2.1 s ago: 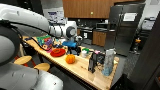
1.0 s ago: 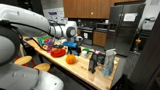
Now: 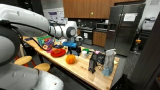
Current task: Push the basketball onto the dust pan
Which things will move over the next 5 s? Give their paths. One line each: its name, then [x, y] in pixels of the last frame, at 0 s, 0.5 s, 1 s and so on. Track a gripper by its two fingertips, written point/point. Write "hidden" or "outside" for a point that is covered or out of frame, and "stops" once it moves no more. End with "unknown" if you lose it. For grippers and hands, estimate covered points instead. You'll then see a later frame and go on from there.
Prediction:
gripper: [78, 56]/[72, 55] [79, 56]/[72, 55] [78, 57]/[70, 56] [77, 58]/[69, 57] [71, 57]/[63, 56] [71, 57]/[64, 56] [67, 58]/[61, 57] [65, 60]/[59, 59] [69, 58]/[63, 59] [71, 59]/[65, 60] [72, 56]/[67, 57]

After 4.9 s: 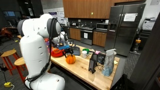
small orange basketball: [71, 59] [71, 59] [71, 59] [71, 59] [71, 59] [71, 59] [71, 59] [71, 56] [71, 54] [71, 53] [71, 53]
gripper: [72, 57]/[66, 58] [72, 53]/[66, 53] [72, 53]/[66, 54] [71, 55]/[65, 55] [67, 61]/[61, 61] [67, 64]/[61, 65] [71, 62]/[65, 63] [72, 56]/[67, 57] [72, 53]/[67, 54] stops

